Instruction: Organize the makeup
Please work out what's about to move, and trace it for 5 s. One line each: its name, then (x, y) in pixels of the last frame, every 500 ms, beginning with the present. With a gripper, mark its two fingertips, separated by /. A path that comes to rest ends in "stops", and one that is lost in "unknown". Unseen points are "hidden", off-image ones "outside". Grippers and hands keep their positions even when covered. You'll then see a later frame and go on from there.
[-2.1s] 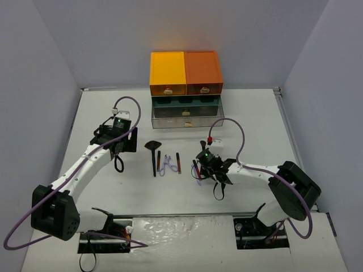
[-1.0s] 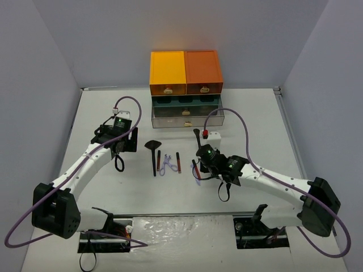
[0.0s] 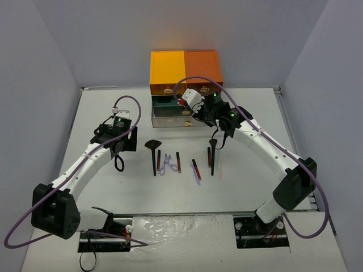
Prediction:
black round powder brush: (213, 158) (213, 158) (213, 158) (213, 158) (213, 158) (214, 158) hidden (190, 110) stops
red lip gloss with black cap: (209, 157) (209, 157) (209, 157) (209, 157) (206, 158) (201, 158) (198, 158) stops
left gripper: (102, 125)/(135, 128) (102, 125)/(135, 127) (102, 125)/(135, 127) (102, 125)/(135, 128) (102, 125)/(135, 128) (102, 125)/(135, 128) (102, 125)/(135, 128) (105, 127)/(137, 129) (117, 134)/(146, 133) (133, 140)/(155, 140) (142, 145)/(156, 146)
right gripper: (193, 116)/(196, 112) (192, 111)/(195, 107) (209, 124)/(224, 123) (211, 144)/(224, 143) (211, 151)/(217, 150) (209, 146)/(214, 145) (197, 123)/(201, 120) (187, 110)/(193, 103) (195, 111)/(216, 88) (211, 123)/(243, 100) (219, 130)/(255, 112)

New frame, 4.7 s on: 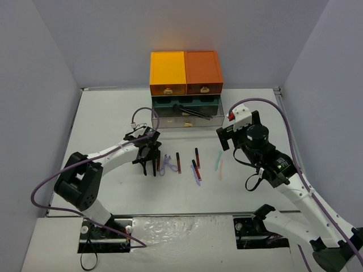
black fan brush: (153, 158) (151, 158) (147, 160) hidden hidden hidden (182, 114) (182, 114) (182, 114) hidden hidden
left gripper: (140, 143)/(159, 144) (144, 148)/(154, 148) (146, 144)/(150, 144) (153, 109)/(157, 109) (160, 81)/(164, 81) (166, 89)/(172, 90) (169, 88)/(190, 95) (124, 99)/(153, 100) (81, 115)/(117, 109) (82, 126)/(118, 121) (82, 127)/(118, 122)
right gripper: (219, 130)/(255, 112) (219, 130)/(254, 112) (219, 129)/(256, 112) (224, 128)/(263, 112) (229, 127)/(269, 113) (232, 130)/(273, 116) (231, 130)/(271, 116) (206, 121)/(241, 112) (182, 112)/(212, 108) (176, 105)/(204, 100) (172, 97)/(200, 92)

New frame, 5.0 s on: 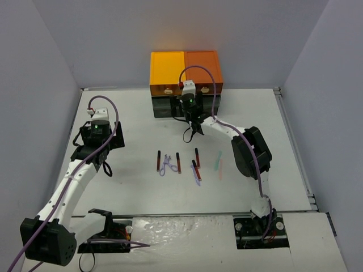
small clear drawer with gold handle: (204, 88) (204, 88) (204, 88) (204, 88) (204, 88) (204, 88) (204, 88) (205, 91) (207, 99) (208, 104) (208, 104)
left gripper: (82, 127)/(118, 122) (81, 127)/(117, 122) (81, 127)/(117, 122) (81, 127)/(117, 122) (82, 127)/(118, 122) (83, 128)/(118, 123) (83, 128)/(118, 123) (83, 128)/(118, 123) (85, 128)/(119, 123) (94, 128)/(127, 125) (111, 129)/(142, 128)
right gripper: (172, 97)/(200, 92) (173, 94)/(201, 90) (188, 85)/(217, 82) (204, 76)/(234, 75) (201, 75)/(229, 74) (200, 75)/(223, 74) (198, 77)/(216, 76) (201, 84)/(209, 83) (203, 97)/(211, 97) (204, 104)/(220, 103) (206, 102)/(239, 100)

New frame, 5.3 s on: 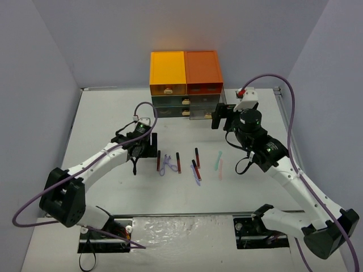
red lip gloss with black cap: (158, 161) (158, 161) (155, 162) (175, 138) (202, 107) (220, 97) stops
red lip gloss with black cap: (179, 163) (179, 163) (179, 163) (179, 163) (179, 163) (179, 163) (179, 163) (179, 163) (180, 163) (183, 153) (201, 105)
left gripper: (129, 133)/(154, 134) (149, 136)/(163, 136) (154, 151)/(159, 151) (166, 123)/(173, 121) (183, 85)/(192, 82) (175, 73)/(191, 70) (171, 113)/(186, 112) (171, 143)/(184, 143) (178, 154)/(182, 154) (180, 142)/(185, 142) (196, 95)/(201, 94)
right gripper: (220, 104)/(256, 103) (233, 112)/(271, 112) (234, 113)/(273, 112) (237, 115)/(277, 113) (241, 116)/(282, 115) (241, 118)/(282, 116) (239, 118)/(279, 116) stops

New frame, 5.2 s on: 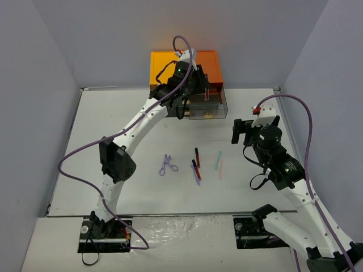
red lip gloss with black cap: (206, 90) (211, 100) (217, 100) (218, 100) (218, 100) (218, 100) hidden hidden (212, 100) stops
red lip gloss with black cap: (197, 170) (197, 170) (197, 170) (197, 170) (195, 168) (187, 160) hidden hidden (202, 104) (198, 104) (193, 104)
red lip gloss with black cap: (197, 158) (197, 158) (197, 158) (197, 158) (197, 158) hidden hidden (204, 157) (206, 158) hidden hidden
left gripper: (201, 79)/(206, 78) (183, 72)/(198, 71) (99, 108)/(133, 103) (82, 128)/(118, 122) (83, 128)/(119, 122) (83, 128)/(119, 122) (84, 127)/(119, 122) (84, 127)/(120, 122) stops
right gripper: (237, 120)/(277, 116) (224, 123)/(258, 117) (202, 144)/(226, 139) (195, 157)/(209, 152) (191, 162)/(198, 160) (185, 158)/(190, 156) (193, 117)/(200, 115) (201, 89)/(212, 87) (207, 129)/(222, 127) (205, 148)/(218, 146) (199, 153)/(207, 151)

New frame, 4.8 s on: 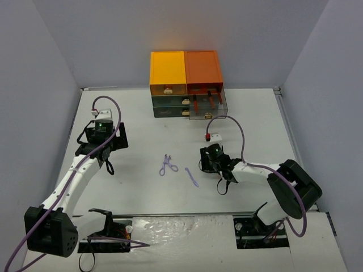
red lip gloss with black cap: hidden hidden (189, 112) hidden (202, 103) (202, 103) (201, 103) hidden hidden hidden hidden
small clear drawer with gold handle: (208, 104) (208, 104) (208, 104) (208, 104) (208, 104) (208, 104) (207, 101) (206, 94) (205, 88) stops
left gripper: (87, 128)/(121, 123) (87, 128)/(121, 124) (87, 128)/(121, 124) (87, 128)/(121, 124) (87, 128)/(122, 124) (89, 129)/(123, 124) (89, 129)/(123, 124) (91, 128)/(124, 124) (93, 126)/(127, 122) (104, 116)/(138, 114) (127, 96)/(159, 95)
right gripper: (202, 149)/(214, 147) (194, 158)/(199, 156) (189, 118)/(194, 117) (193, 98)/(202, 96) (204, 98)/(225, 97) (205, 106)/(233, 104) (200, 104)/(228, 100) (197, 91)/(225, 88) (195, 82)/(224, 80) (198, 81)/(227, 80) (217, 96)/(250, 95)

